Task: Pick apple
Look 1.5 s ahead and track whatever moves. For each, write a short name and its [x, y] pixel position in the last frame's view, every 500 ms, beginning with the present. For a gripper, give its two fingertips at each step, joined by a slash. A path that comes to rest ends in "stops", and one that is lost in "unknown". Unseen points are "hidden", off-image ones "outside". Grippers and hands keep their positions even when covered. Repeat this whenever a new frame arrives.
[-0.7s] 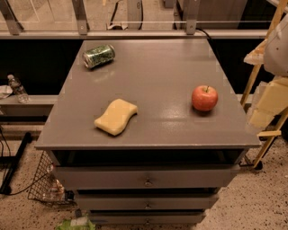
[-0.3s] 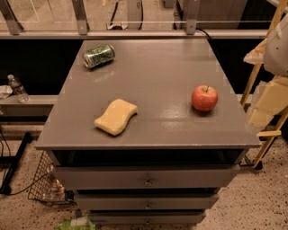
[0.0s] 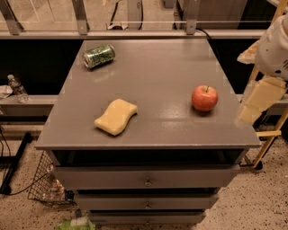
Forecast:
robot gripper: [241, 125]/[239, 59] [222, 123]/[222, 67] [209, 124]/[212, 75] [203, 118]/[205, 86]

